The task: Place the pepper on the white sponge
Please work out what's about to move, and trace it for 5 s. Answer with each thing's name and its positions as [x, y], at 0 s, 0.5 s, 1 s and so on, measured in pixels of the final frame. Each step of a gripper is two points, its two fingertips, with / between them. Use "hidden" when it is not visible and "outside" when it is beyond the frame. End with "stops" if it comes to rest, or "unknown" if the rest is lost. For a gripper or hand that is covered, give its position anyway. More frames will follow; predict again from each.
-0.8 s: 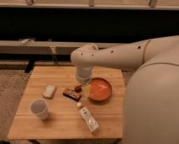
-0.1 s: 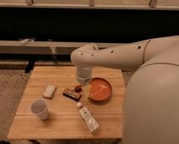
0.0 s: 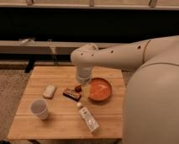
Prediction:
robot gripper: [86, 99]/[85, 83] [86, 99]/[85, 83] [86, 99]/[85, 83] [87, 96]/[85, 82] [88, 94]/[85, 80] [89, 94]/[85, 80] [88, 94]/[84, 80] [86, 94]/[82, 81] [85, 94]/[81, 82] [85, 94]/[82, 84] [84, 92]/[83, 87]

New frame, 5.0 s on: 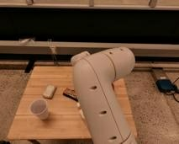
small dark red pepper: hidden hidden [75, 83] [62, 82] [54, 83] [46, 86] [44, 90] [44, 91] hidden hidden [45, 90]
robot gripper: [84, 92]/[83, 87] [82, 89]/[80, 84] [78, 85]/[77, 81] [66, 85]/[64, 80] [57, 85]/[55, 81] [50, 88]/[48, 84] [47, 92]/[46, 88] [47, 94]/[46, 89] [48, 95]/[46, 87] [49, 96]/[47, 84] [51, 95]/[49, 82]

